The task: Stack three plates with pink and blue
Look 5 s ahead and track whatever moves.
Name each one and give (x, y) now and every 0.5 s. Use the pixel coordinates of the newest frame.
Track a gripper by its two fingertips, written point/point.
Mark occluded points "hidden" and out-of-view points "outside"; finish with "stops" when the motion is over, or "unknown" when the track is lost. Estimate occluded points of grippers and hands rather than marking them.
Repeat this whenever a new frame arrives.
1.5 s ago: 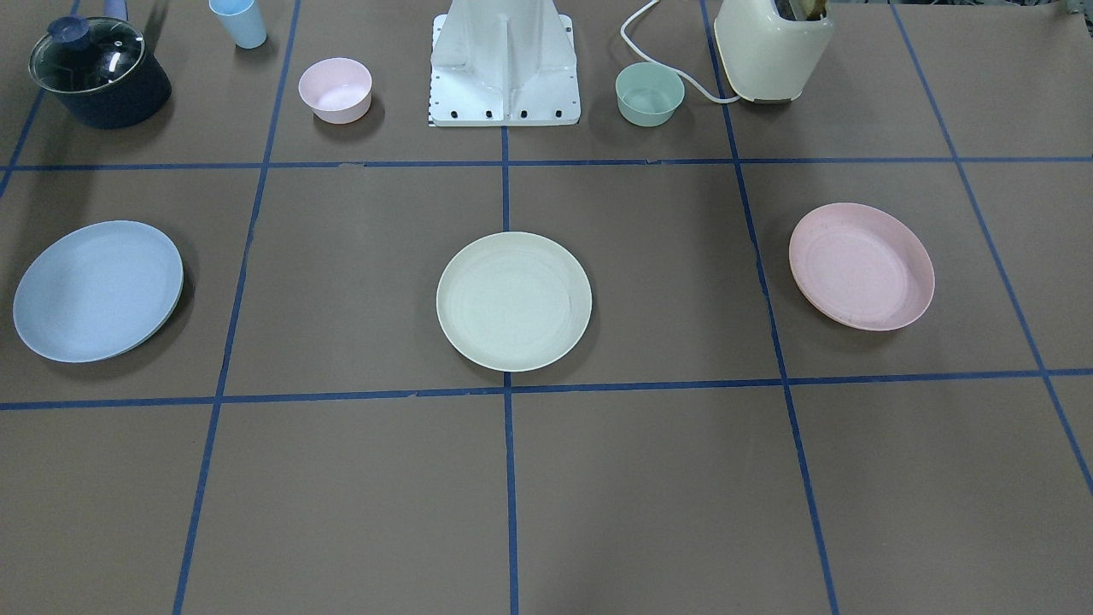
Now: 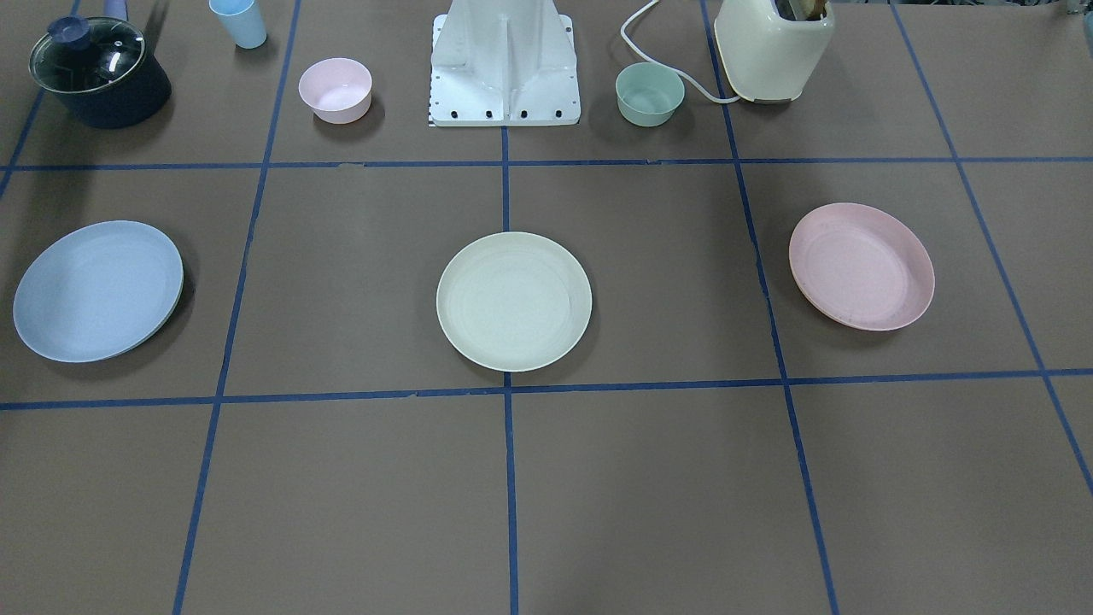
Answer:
pink plate: (861, 266) (861, 266) (861, 266) (852, 264) (842, 260) (830, 256) (802, 241) (736, 238) (611, 253) (510, 267) (505, 276)
robot's left gripper: outside (1051, 262)/(989, 231) (990, 274)/(935, 255) (947, 282)/(900, 271) (926, 282)/(897, 276) (900, 274)/(892, 272) (868, 254)/(865, 252) (780, 246)/(777, 244) (622, 252)/(618, 251) (585, 276)/(581, 275) (576, 283)/(573, 282)

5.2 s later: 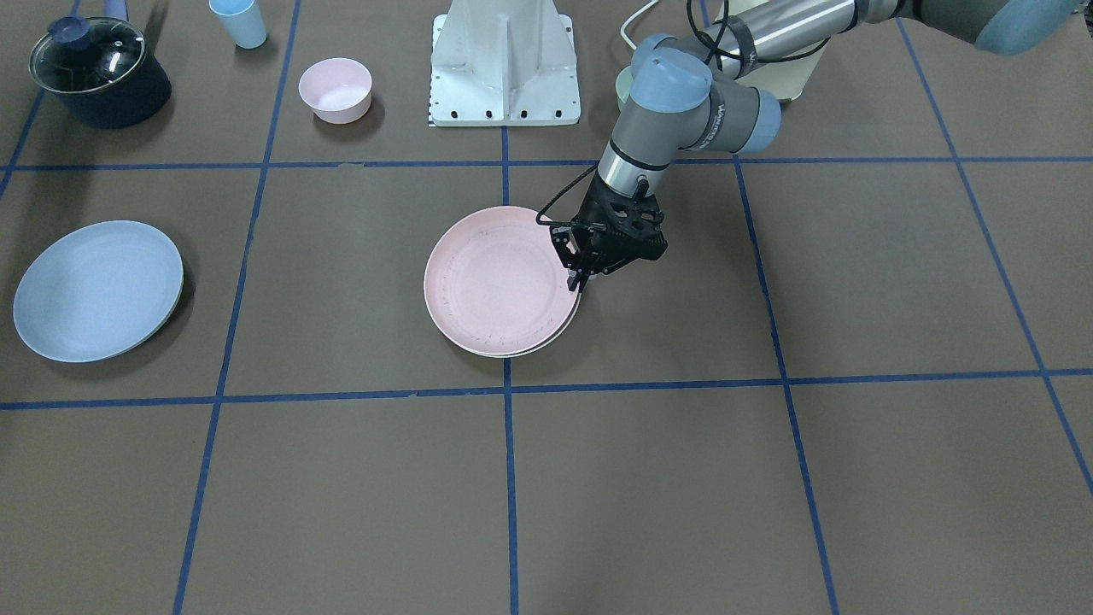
blue plate: (97, 290) (97, 290) (97, 290) (97, 290) (97, 290) (97, 290) (104, 287) (118, 281) (131, 275) (221, 282) (338, 293)
robot's left gripper: (576, 287)/(572, 286) (585, 298)/(568, 295) (620, 287)/(563, 271) (711, 261)/(647, 234) (917, 264)/(844, 224) (984, 261)/(907, 220) (985, 262)/(909, 221) (985, 264)/(909, 223) stops
robot's right gripper: outside outside outside outside outside (12, 257)/outside (47, 279)/(10, 280) (51, 280)/(33, 281) (50, 279)/(46, 280) (116, 295)/(113, 296) (250, 304)/(248, 304)

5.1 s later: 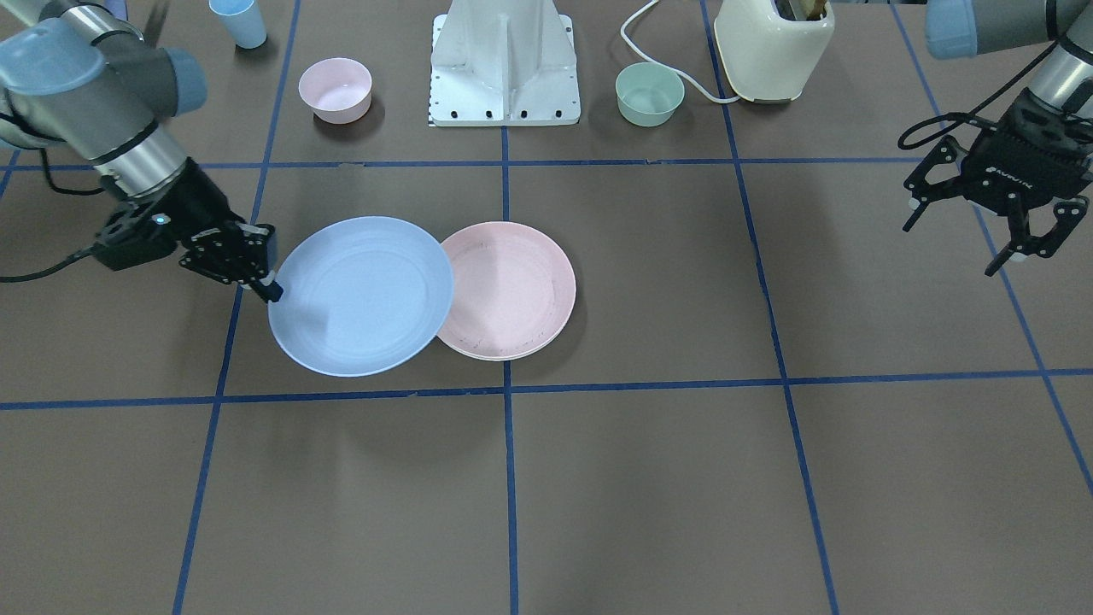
blue plate: (360, 296) (422, 285) (484, 275) (497, 278) (498, 283) stops
robot's left gripper: (985, 271)/(910, 230) (985, 271)/(910, 231) (985, 271)/(910, 231) (985, 272)/(910, 232) (986, 273)/(912, 233) (1037, 275)/(959, 243) outside outside outside outside outside
robot's right gripper: (278, 301)/(276, 301) (389, 279)/(386, 279) (421, 265)/(419, 265) (443, 277)/(421, 278) (408, 284)/(344, 280) (233, 296)/(149, 295) outside outside outside outside outside

